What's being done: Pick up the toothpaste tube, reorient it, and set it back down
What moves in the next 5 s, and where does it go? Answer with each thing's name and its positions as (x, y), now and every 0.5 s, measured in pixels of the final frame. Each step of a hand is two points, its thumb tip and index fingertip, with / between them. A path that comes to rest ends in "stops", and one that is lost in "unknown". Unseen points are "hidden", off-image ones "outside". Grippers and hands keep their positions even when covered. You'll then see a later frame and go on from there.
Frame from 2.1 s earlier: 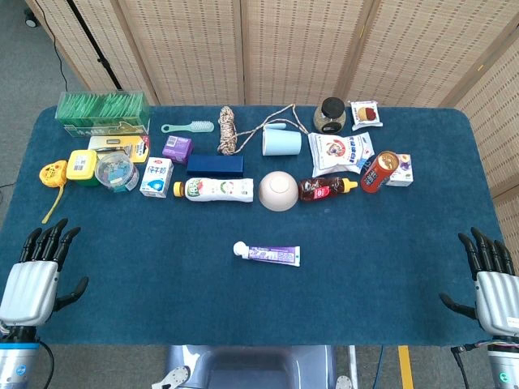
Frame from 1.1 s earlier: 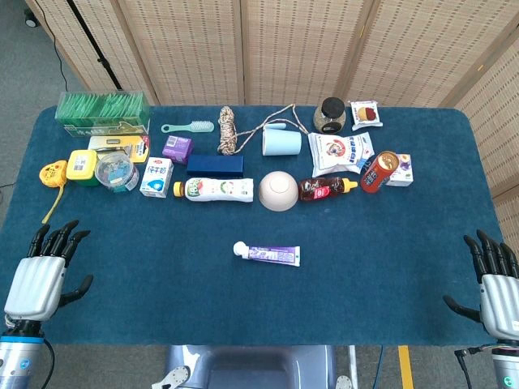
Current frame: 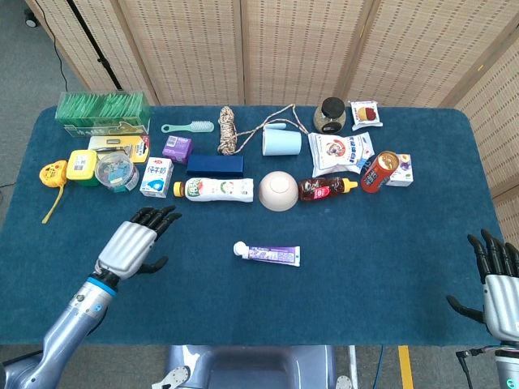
purple and white toothpaste tube: (268, 254) (268, 254) (268, 254) (268, 254) (262, 258) (232, 248) (208, 249) (208, 249) (208, 250) (208, 255) (208, 257)
left robot hand: (166, 259)/(181, 215) (220, 266)/(241, 228) (252, 272)/(270, 242) (260, 267)/(272, 246) (253, 267)/(261, 249) (222, 258)/(230, 239) (188, 262)/(207, 226) (183, 264)/(203, 229) (180, 269)/(199, 240) (185, 284)/(207, 253) (196, 292)/(224, 255)
right robot hand: (448, 297)/(469, 236) (453, 298)/(475, 236) (459, 301)/(483, 239) (465, 304)/(492, 242) (465, 303)/(492, 241) (461, 301)/(487, 240) (457, 299)/(481, 237) (460, 300)/(485, 239) (461, 301)/(487, 239) stops

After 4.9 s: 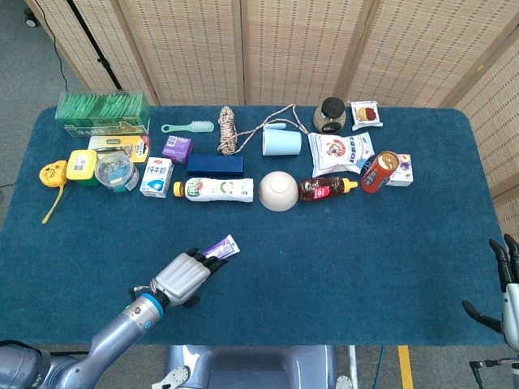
purple and white toothpaste tube: (208, 257) (208, 257) (208, 257) (213, 256) (232, 253) (243, 249) (246, 245) (245, 245) (245, 245) (247, 244) (252, 244)
left robot hand: (199, 297)/(226, 261) (186, 270)/(215, 233) (178, 265)/(207, 229) (187, 268)/(214, 234) (214, 272)/(245, 241) (231, 270)/(263, 240) (233, 265)/(266, 237) (227, 271)/(260, 243) (218, 269)/(251, 242) (235, 264)/(267, 236) (250, 258)/(278, 233)
right robot hand: (463, 302)/(491, 241) (463, 302)/(491, 240) (463, 301)/(490, 240) (465, 303)/(493, 241) (471, 305)/(500, 243) (472, 306)/(502, 244) (472, 306)/(502, 244) (474, 306)/(504, 245) (473, 306)/(504, 245) (479, 309)/(512, 248) (482, 311)/(516, 250)

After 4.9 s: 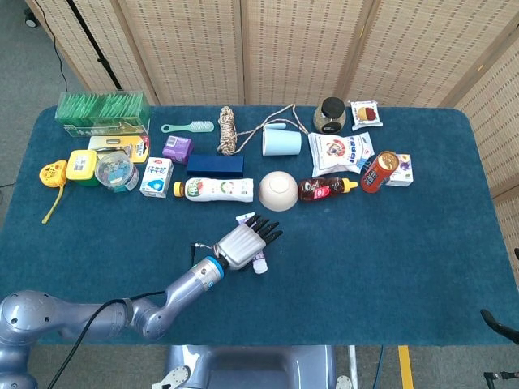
purple and white toothpaste tube: (253, 243) (250, 246) (244, 243) (244, 243) (244, 243) (242, 245) (241, 246) (238, 243) (221, 238) (215, 234) (223, 226)
left robot hand: (252, 259)/(282, 233) (242, 254)/(263, 233) (221, 256)/(242, 233) (236, 257)/(256, 232) (246, 258)/(263, 236) (245, 257)/(258, 239) (243, 257)/(256, 241) (241, 253)/(251, 236) (225, 247)/(237, 232) (219, 242)/(233, 228) (225, 234)/(239, 220)
right robot hand: (482, 310)/(516, 250) (483, 311)/(517, 250) (481, 310)/(515, 250) (484, 313)/(517, 252) (488, 315)/(517, 254) (487, 315)/(517, 254) (486, 314)/(517, 253) (480, 311)/(514, 250) (464, 306)/(491, 242) (415, 297)/(423, 242) (369, 291)/(366, 242)

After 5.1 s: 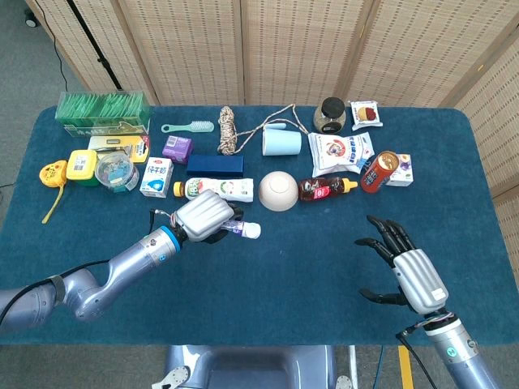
purple and white toothpaste tube: (225, 224) (245, 224) (261, 228) (263, 227) (263, 228) (267, 231) (265, 228) (263, 225) (260, 223) (255, 222) (261, 221)
left robot hand: (227, 233)/(241, 218) (247, 232)/(260, 218) (262, 235)/(277, 221) (265, 234)/(280, 220) (266, 235)/(281, 221) (268, 237)/(284, 224) (268, 235)/(282, 221) (265, 232)/(279, 218) (262, 230)/(277, 216) (257, 229)/(271, 215) (262, 228)/(276, 213)
right robot hand: (360, 290)/(355, 241) (326, 290)/(315, 237) (314, 284)/(303, 230) (310, 285)/(299, 233) (308, 286)/(296, 236) (311, 283)/(299, 229) (306, 287)/(294, 235) (306, 288)/(294, 237) (304, 289)/(291, 240) (318, 284)/(313, 224) (321, 271)/(332, 207)

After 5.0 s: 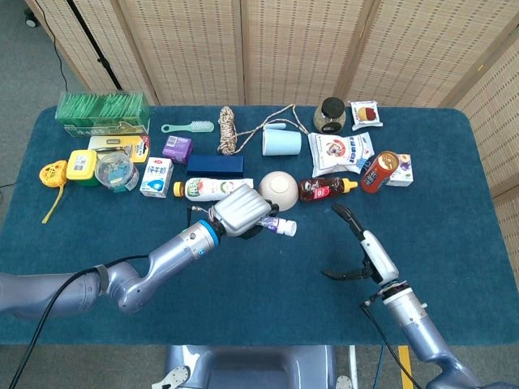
purple and white toothpaste tube: (261, 221) (265, 222) (271, 226) (280, 231) (288, 232) (294, 231) (298, 231) (301, 230) (302, 229) (299, 228) (292, 228)
left robot hand: (262, 228)/(276, 213) (266, 228)/(280, 214) (272, 232)/(286, 217) (281, 237)/(296, 223) (289, 239)/(303, 224) (296, 238)/(309, 222) (302, 238)/(316, 222) (305, 237)/(319, 221) (306, 236)/(319, 220) (304, 235)/(317, 219) (297, 235)/(310, 219)
right robot hand: (321, 271)/(332, 207) (327, 254)/(340, 204) (343, 234)/(345, 201) (341, 226)/(337, 196) (335, 220)/(330, 195) (329, 218)/(325, 194) (326, 215)/(321, 192) (328, 211)/(321, 190) stops

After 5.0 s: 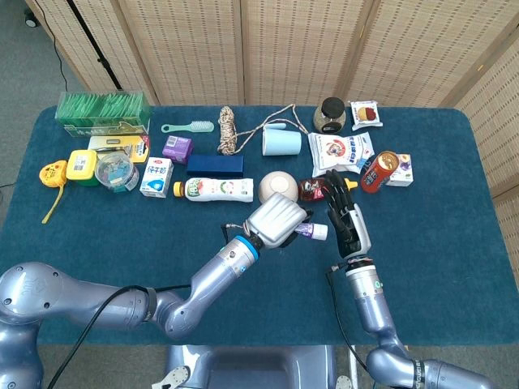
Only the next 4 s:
purple and white toothpaste tube: (292, 228) (273, 229) (258, 236) (252, 244) (252, 250) stops
left robot hand: (297, 235)/(310, 219) (278, 236)/(290, 220) (263, 243)/(275, 229) (256, 252)/(274, 233) (243, 247)/(267, 221) (198, 224)/(214, 201) (124, 225)/(135, 207) (76, 247)/(86, 227) (60, 265)/(71, 243)
right robot hand: (329, 211)/(322, 188) (339, 211)/(336, 186) (353, 212)/(356, 183) (367, 213)/(374, 185) (374, 215)/(387, 186) (368, 232)/(396, 187) (380, 249)/(398, 192) (407, 262)/(416, 206) (432, 281)/(440, 224)

